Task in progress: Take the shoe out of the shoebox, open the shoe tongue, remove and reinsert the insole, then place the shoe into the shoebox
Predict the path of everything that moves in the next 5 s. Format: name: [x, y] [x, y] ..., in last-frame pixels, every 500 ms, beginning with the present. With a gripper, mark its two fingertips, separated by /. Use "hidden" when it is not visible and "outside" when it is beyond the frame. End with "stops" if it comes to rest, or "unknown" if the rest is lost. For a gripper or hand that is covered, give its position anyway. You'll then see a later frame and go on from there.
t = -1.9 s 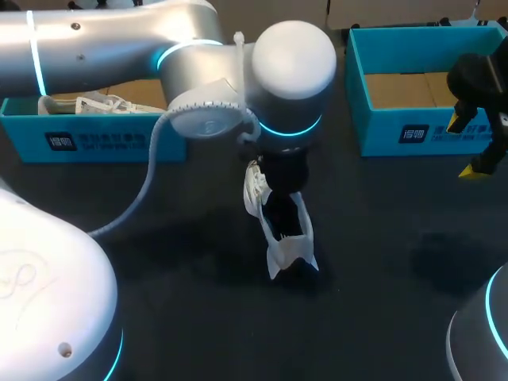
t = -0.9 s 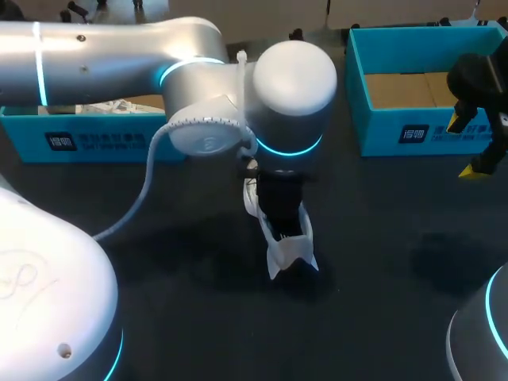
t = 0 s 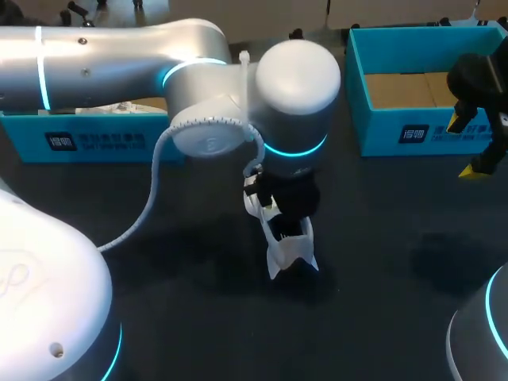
white and beige sneaker: [279, 219] [279, 219] [279, 219] [279, 219] [279, 219] [279, 219] [279, 219] [279, 219] [279, 219] [279, 215] [277, 199]
robot's left gripper: [289, 196]/[270, 204] [292, 182]/[265, 213] [274, 185]/[259, 224] [267, 197]/[255, 240] [265, 197]/[254, 240] [262, 204]/[263, 247] [289, 224]/[292, 266] [294, 236]/[301, 277] [292, 248]/[301, 283] [295, 266]/[297, 274] [294, 258]/[295, 265]

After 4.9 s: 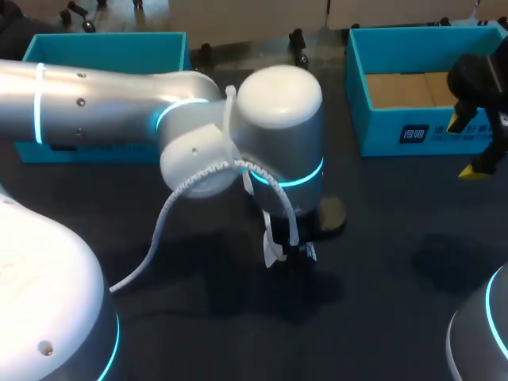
white and beige sneaker: [278, 205] [271, 176] [278, 157] [264, 125] [244, 102] [203, 82] [161, 64] [118, 50] [94, 40] [83, 31] [83, 25]
robot's left gripper: [295, 261]/[296, 269] [290, 231]/[292, 238] [286, 211]/[286, 219] [262, 181]/[260, 188] [227, 152]/[224, 158] [184, 129]/[180, 135] [139, 111]/[135, 117] [97, 95]/[94, 101] [69, 88]/[65, 93] [55, 74]/[51, 78] [51, 65]/[46, 69]

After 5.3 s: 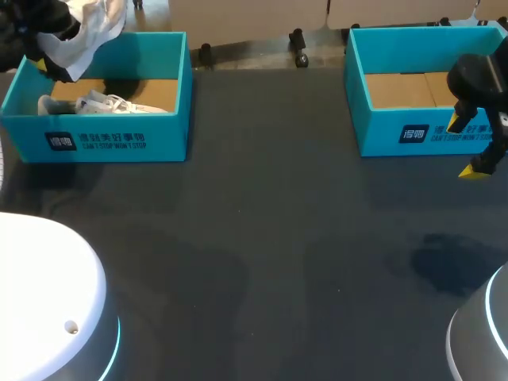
white and beige sneaker: [84, 25] [84, 25] [89, 34] [95, 44] [98, 51] [100, 56] [103, 61] [110, 70] [113, 74] [114, 76] [116, 78]
robot's left gripper: [48, 64]/[43, 68] [49, 64]/[43, 68] [43, 55]/[35, 58] [33, 56]/[25, 56] [28, 45]/[20, 43] [31, 49]/[23, 47] [43, 59]/[35, 58] [53, 69]/[46, 67] [57, 73]/[50, 71] [61, 77]/[54, 76] [64, 83]/[57, 82]

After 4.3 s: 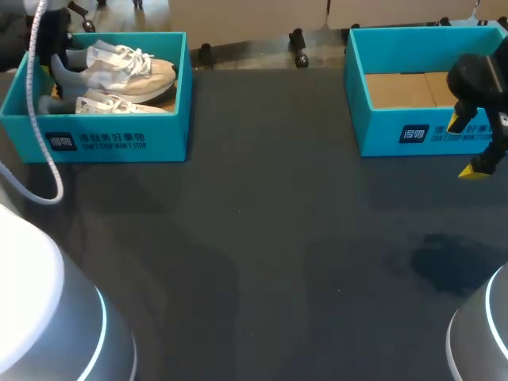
robot's left gripper: [59, 75]/[52, 74] [62, 81]/[56, 80] [66, 87]/[57, 85] [77, 83]/[44, 80] [74, 67]/[40, 66] [62, 59]/[36, 59] [48, 73]/[22, 72] [45, 93]/[18, 89] [52, 103]/[27, 100] [55, 112]/[29, 109] [60, 115]/[33, 112]

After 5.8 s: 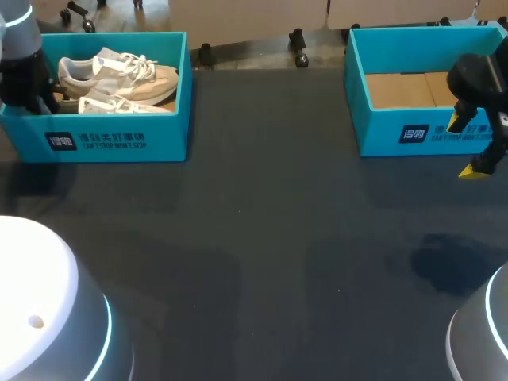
white sneaker with black N logo: [107, 113] [102, 95] [94, 77] [95, 60] [99, 55] [109, 72] [125, 98] [146, 124] [176, 149] [203, 174] [228, 199]
robot's left gripper: [53, 120]/[43, 119] [45, 106]/[40, 106] [37, 83]/[32, 82] [34, 70]/[28, 70] [33, 60]/[28, 59] [41, 78]/[35, 77] [52, 107]/[45, 106] [71, 130]/[64, 129] [100, 152]/[93, 151] [120, 174]/[113, 172] [142, 197]/[136, 195]

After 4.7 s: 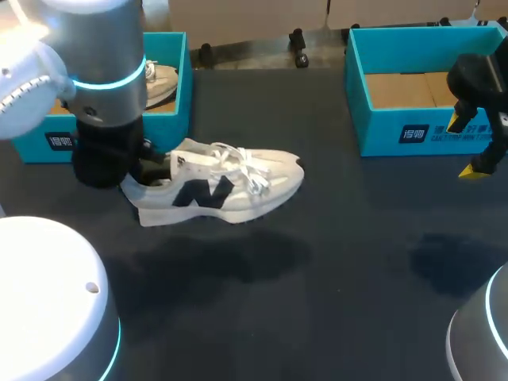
white sneaker with black N logo: [213, 183] [237, 210] [251, 226] [258, 230] [262, 236] stops
robot's left gripper: [128, 183]/[122, 181] [153, 204]/[147, 202] [172, 221]/[166, 219] [181, 227]/[176, 226] [190, 230]/[181, 228] [202, 231]/[170, 223] [208, 216]/[163, 212] [199, 202]/[153, 211] [178, 189]/[137, 211] [148, 191]/[115, 218] [142, 194]/[109, 222]

